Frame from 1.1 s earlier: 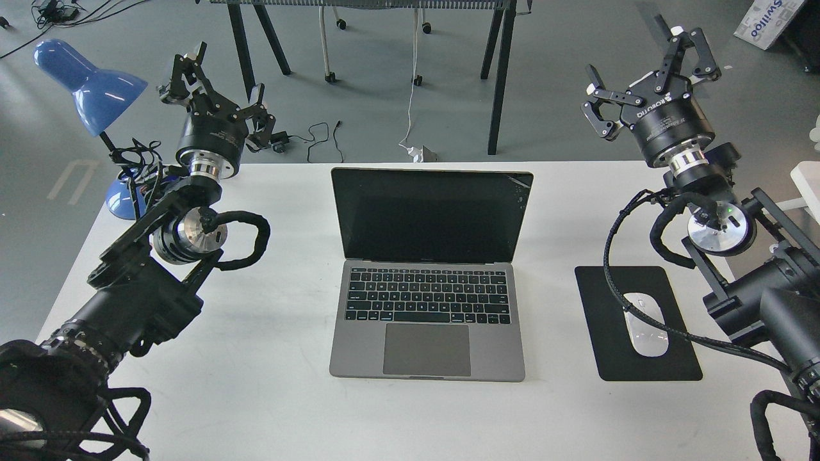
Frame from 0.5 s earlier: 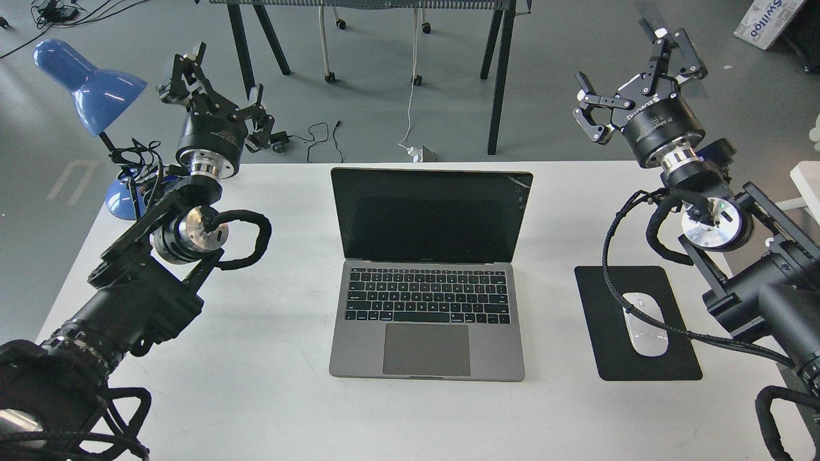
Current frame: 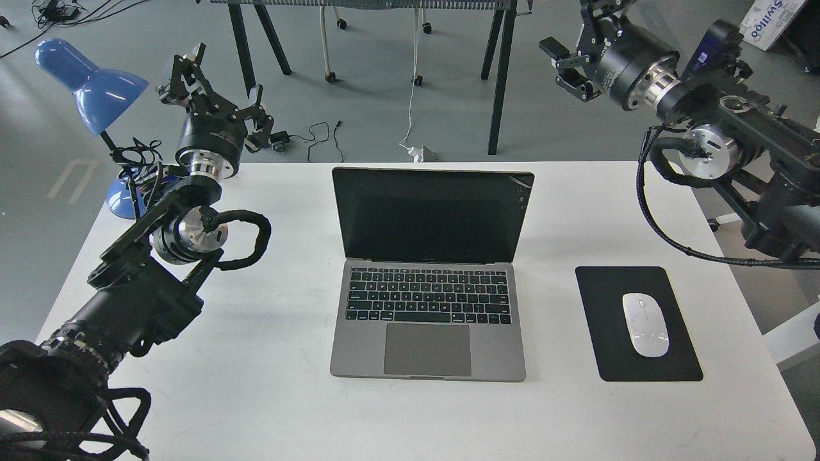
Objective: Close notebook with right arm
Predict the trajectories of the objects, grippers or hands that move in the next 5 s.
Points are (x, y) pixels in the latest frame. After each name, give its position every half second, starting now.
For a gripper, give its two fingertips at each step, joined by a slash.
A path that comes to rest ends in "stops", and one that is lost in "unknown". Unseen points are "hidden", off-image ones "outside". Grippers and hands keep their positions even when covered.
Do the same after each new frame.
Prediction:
grey laptop: (429, 273) (429, 273) (429, 273) (429, 274) (430, 280) (430, 291) (428, 315) stops
robot's right gripper: outside/(544, 42) (490, 61)/(514, 99) (469, 93)/(495, 128) (455, 114)/(482, 147) (447, 140)/(476, 171) (441, 159)/(470, 188) (421, 234)/(453, 256) (431, 299)/(465, 320) (444, 317)/(477, 339) (444, 324)/(477, 346) (430, 251)/(459, 277)

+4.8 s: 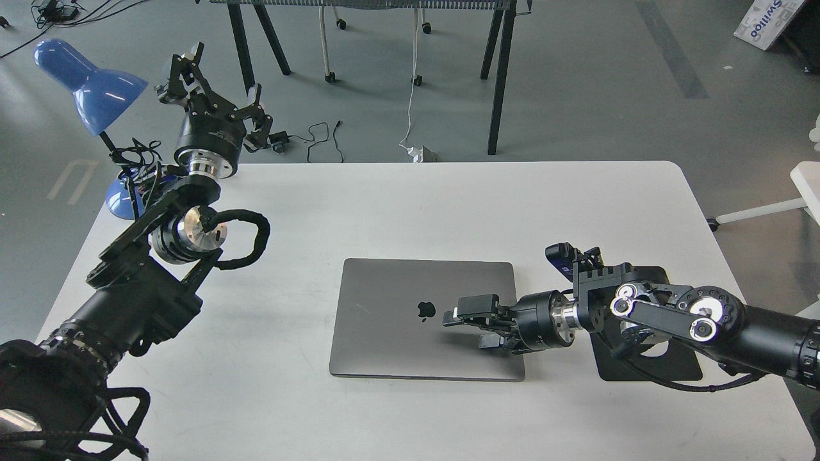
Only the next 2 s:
robot's right gripper: (445, 322)/(478, 344) (453, 109)/(471, 151) outside/(540, 40) (617, 19)/(560, 65) (606, 29)/(549, 73)

